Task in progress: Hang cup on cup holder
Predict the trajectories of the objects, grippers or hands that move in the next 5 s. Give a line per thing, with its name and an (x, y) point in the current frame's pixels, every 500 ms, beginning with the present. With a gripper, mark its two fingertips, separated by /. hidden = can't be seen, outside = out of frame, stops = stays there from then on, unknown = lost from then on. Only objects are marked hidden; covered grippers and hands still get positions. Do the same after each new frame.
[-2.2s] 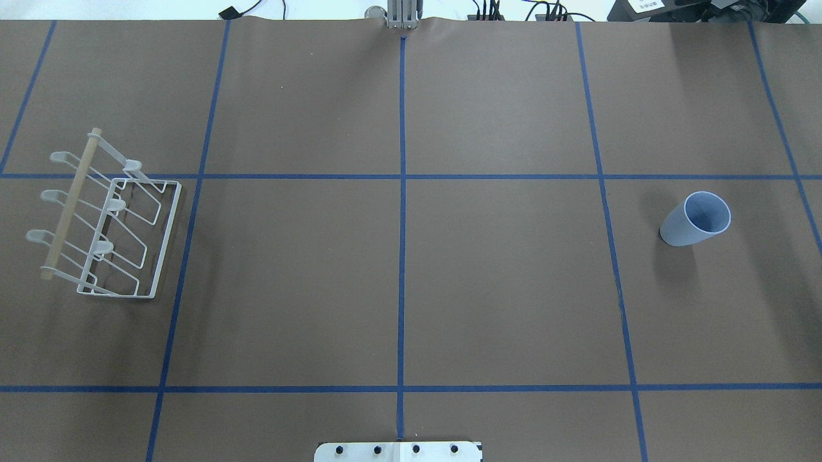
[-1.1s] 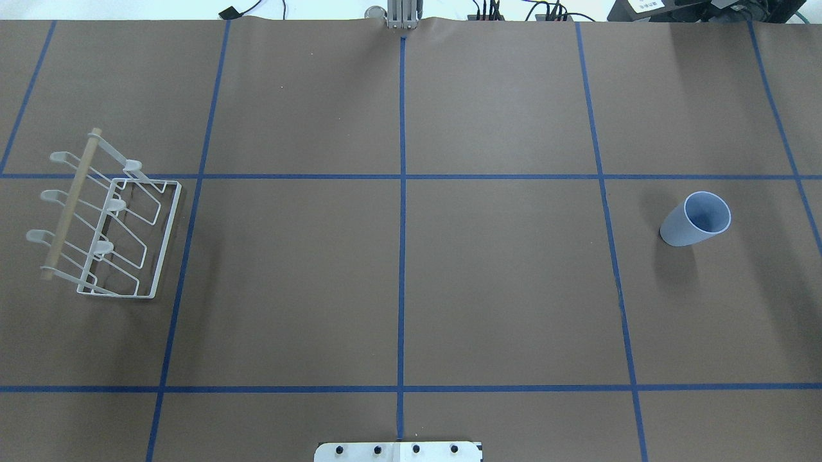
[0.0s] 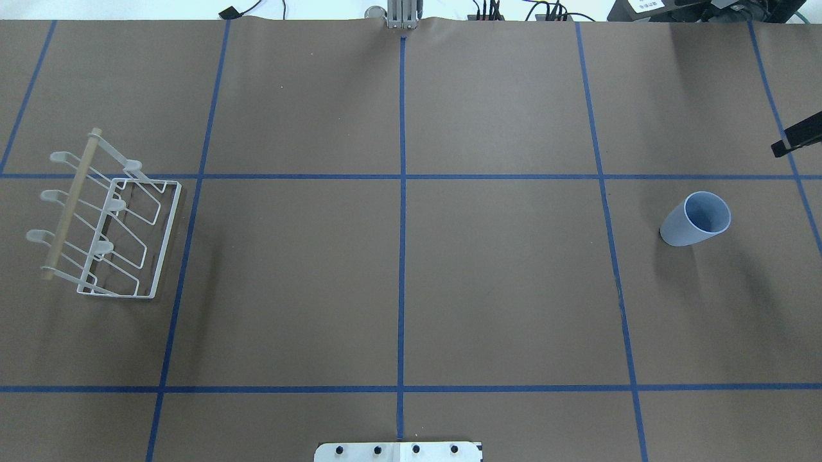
light blue cup: (695, 219) (695, 219) (695, 219) (695, 219) (695, 219) (690, 218) (695, 201) (679, 176) (652, 148) (625, 120) (603, 113)
robot's right gripper: (775, 154)/(820, 147) (756, 205)/(795, 195) (725, 201)/(765, 196) (710, 213)/(750, 210) (699, 219)/(736, 215) (704, 216)/(715, 215) (714, 204)/(716, 204) (707, 174)/(709, 174) (676, 134)/(678, 134) (643, 125)/(644, 126) (627, 115)/(627, 117)

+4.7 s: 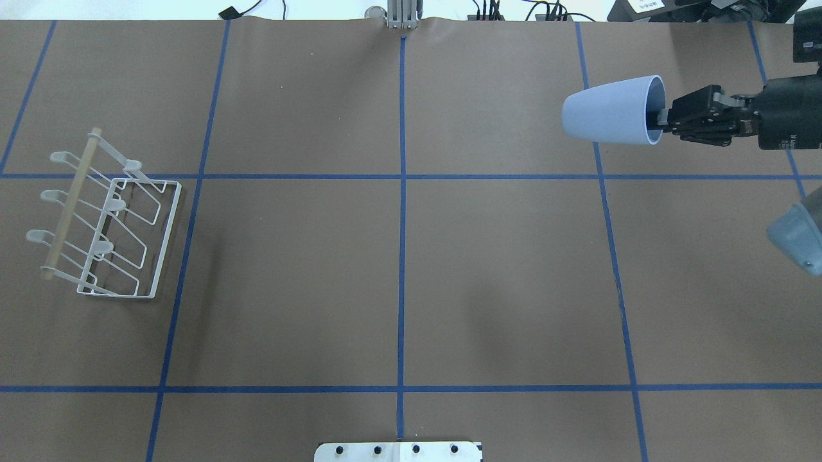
light blue cup: (615, 110) (597, 114) (566, 122) (513, 139) (491, 175) (495, 198) (501, 208) (491, 217) (487, 222) (483, 227) (479, 232)
robot's left gripper: outside (17, 82)/(19, 43) (168, 103)/(170, 50) (275, 152)/(285, 97) (327, 190)/(336, 132) (385, 210)/(387, 144) (400, 223)/(404, 157) (418, 242)/(425, 176) (425, 252)/(433, 188) (435, 258)/(443, 198) (439, 258)/(448, 200)
robot's right gripper: (635, 123)/(636, 124) (620, 117)/(621, 119) (583, 140)/(583, 141) (532, 161)/(532, 163) (509, 197)/(510, 199) (512, 217)/(512, 219) (514, 230)/(514, 232) (503, 238)/(502, 240) (498, 243)/(497, 245) (496, 246)/(496, 248) (494, 251)/(493, 253)

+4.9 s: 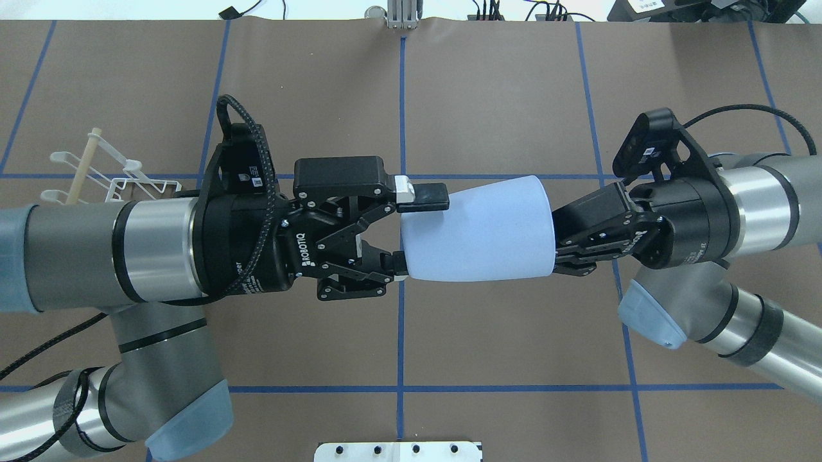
light blue cup: (479, 231) (483, 237) (479, 237) (471, 229) (440, 195) (361, 138) (283, 81) (185, 60) (114, 80) (105, 129) (114, 147)
robot's left gripper: (439, 258)/(447, 200) (442, 255)/(450, 205) (438, 255)/(446, 206) (434, 252)/(442, 205) (407, 213)/(415, 168) (358, 162)/(379, 127) (251, 89)/(281, 59) (131, 32)/(175, 15) (62, 60)/(117, 62) (67, 111)/(119, 116) (80, 123)/(128, 129)
robot's right gripper: (494, 251)/(493, 253) (495, 259)/(494, 261) (487, 255)/(478, 284) (525, 217)/(507, 261) (594, 142)/(580, 183) (665, 44)/(666, 79) outside outside outside outside outside

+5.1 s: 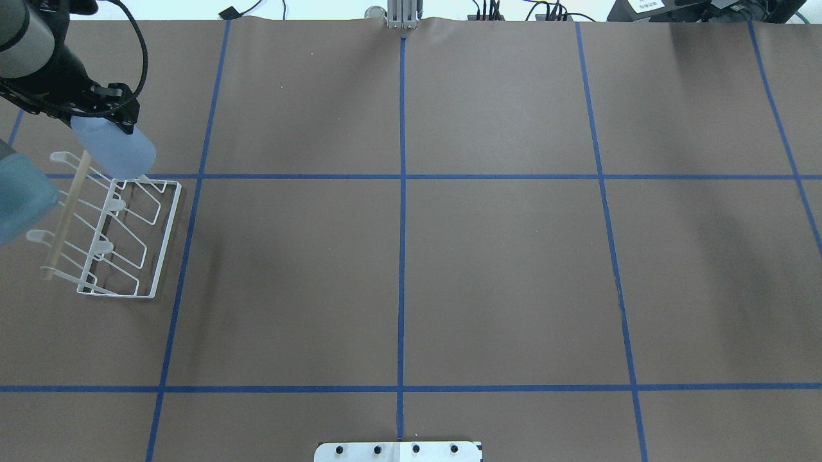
light blue cup: (114, 146) (119, 138) (121, 136) (120, 142) (120, 149) (145, 172) (153, 180) stops
robot's left gripper: (81, 122)/(130, 128) (87, 115)/(134, 120) (88, 114)/(135, 119) (88, 119)/(134, 124) (91, 128)/(137, 133) (91, 134)/(140, 139) (65, 124)/(124, 140) outside outside outside outside

